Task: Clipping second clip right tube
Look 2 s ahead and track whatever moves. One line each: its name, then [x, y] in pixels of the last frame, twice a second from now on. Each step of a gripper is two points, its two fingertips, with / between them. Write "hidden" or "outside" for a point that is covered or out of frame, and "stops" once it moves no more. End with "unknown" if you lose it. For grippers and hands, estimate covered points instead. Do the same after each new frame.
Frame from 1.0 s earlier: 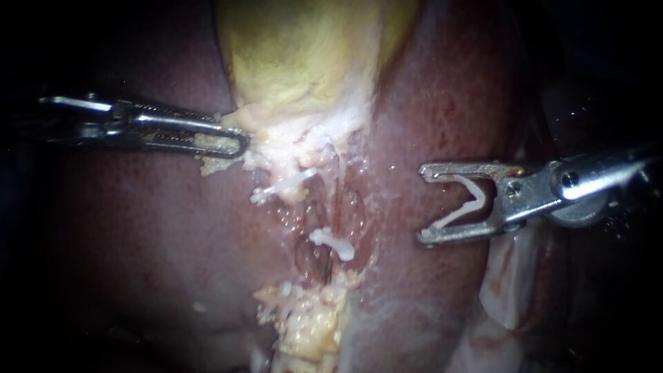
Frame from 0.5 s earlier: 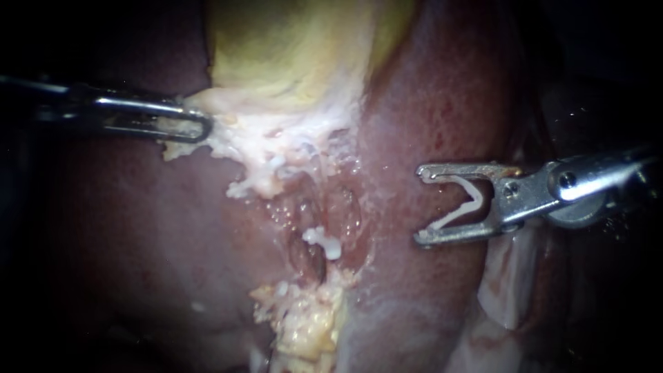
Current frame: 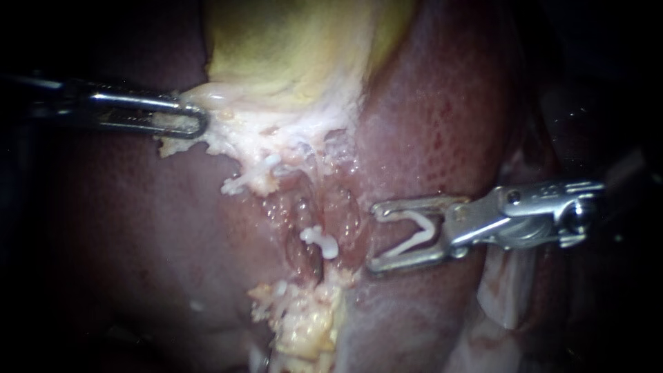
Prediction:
white surgical clip: [408, 232] [345, 222] [334, 229] [326, 243] [320, 247]
right gripper: [372, 209]/[369, 265] [314, 204]/[305, 253] [299, 211]/[292, 257] [290, 231]/[287, 269] [282, 242]/[282, 257]

